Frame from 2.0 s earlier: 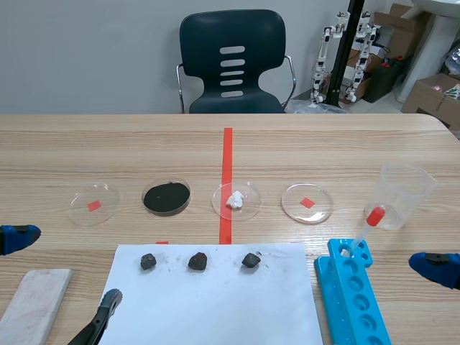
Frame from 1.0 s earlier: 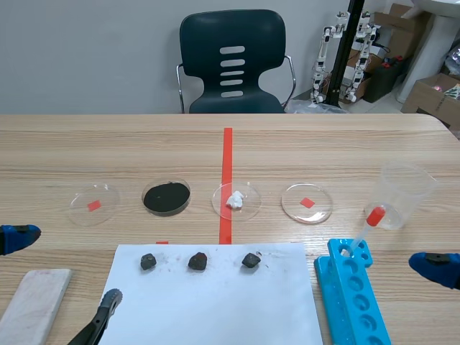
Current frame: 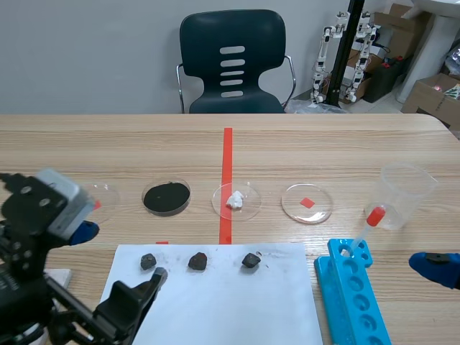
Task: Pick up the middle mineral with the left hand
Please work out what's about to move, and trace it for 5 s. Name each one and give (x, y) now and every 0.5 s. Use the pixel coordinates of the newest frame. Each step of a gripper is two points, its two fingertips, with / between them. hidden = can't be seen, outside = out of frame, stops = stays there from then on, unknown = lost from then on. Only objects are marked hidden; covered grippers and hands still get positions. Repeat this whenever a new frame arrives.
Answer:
robot's left gripper: (100, 236)/(160, 270) (159, 202)/(224, 213) (167, 238)/(225, 246) (168, 247)/(225, 257) (174, 247)/(230, 260) (175, 255)/(229, 268) (175, 258)/(229, 270) (181, 264)/(228, 274) (187, 258)/(233, 267) (191, 260)/(232, 267) (197, 261)/(225, 267)

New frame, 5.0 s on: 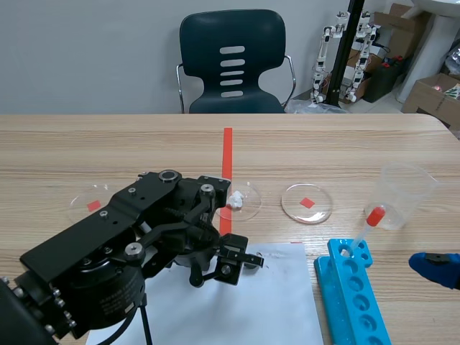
dark brown mineral chunk: hidden hidden hidden hidden hidden (136, 201) (105, 233) (75, 265) (63, 277) stops
robot's left gripper: (197, 261)/(225, 267) (202, 257)/(221, 260) (200, 258)/(219, 261) (204, 257)/(216, 259) (191, 214)/(203, 216) (127, 198)/(142, 204) (73, 263)/(90, 273) (61, 270)/(78, 281) stops

